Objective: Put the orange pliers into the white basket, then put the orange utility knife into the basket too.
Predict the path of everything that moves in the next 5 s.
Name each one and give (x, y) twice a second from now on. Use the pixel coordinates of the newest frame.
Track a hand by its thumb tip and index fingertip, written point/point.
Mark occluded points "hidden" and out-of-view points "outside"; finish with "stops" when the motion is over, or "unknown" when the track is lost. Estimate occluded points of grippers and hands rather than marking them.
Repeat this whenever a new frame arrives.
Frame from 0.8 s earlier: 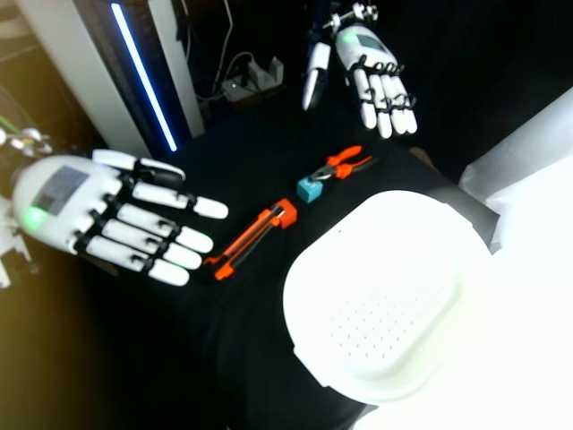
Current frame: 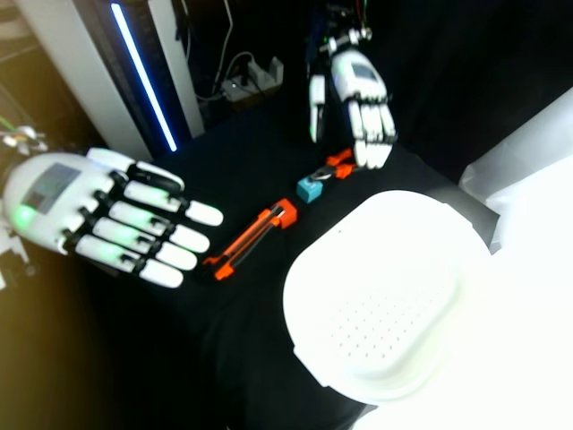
orange pliers: (342, 166) (346, 145) (350, 124) (371, 153) (404, 215) (378, 276) (389, 279) stops
orange utility knife: (244, 244) (244, 244) (244, 244) (244, 244) (244, 244) (244, 244) (244, 244) (238, 248) (235, 251) hidden (251, 196)
white basket: (388, 297) (387, 295) (386, 294) (386, 293) (386, 293) (394, 285) stops
left robot hand: (181, 188)/(220, 219) (182, 189)/(222, 218) (183, 190)/(223, 216) (187, 189)/(228, 215) (192, 188)/(235, 214) (192, 190)/(235, 214) (215, 183)/(263, 211) (247, 200)/(276, 227) (260, 203)/(280, 221) (266, 180)/(294, 181) (312, 175)/(346, 172)
right robot hand: (315, 140)/(361, 164) (323, 140)/(359, 152) (332, 141)/(357, 139) (350, 175)/(377, 178) (376, 232)/(412, 250) (346, 233)/(418, 289) (343, 140)/(424, 173) (345, 106)/(415, 123) (347, 86)/(410, 92) (346, 86)/(408, 92) (342, 90)/(403, 98)

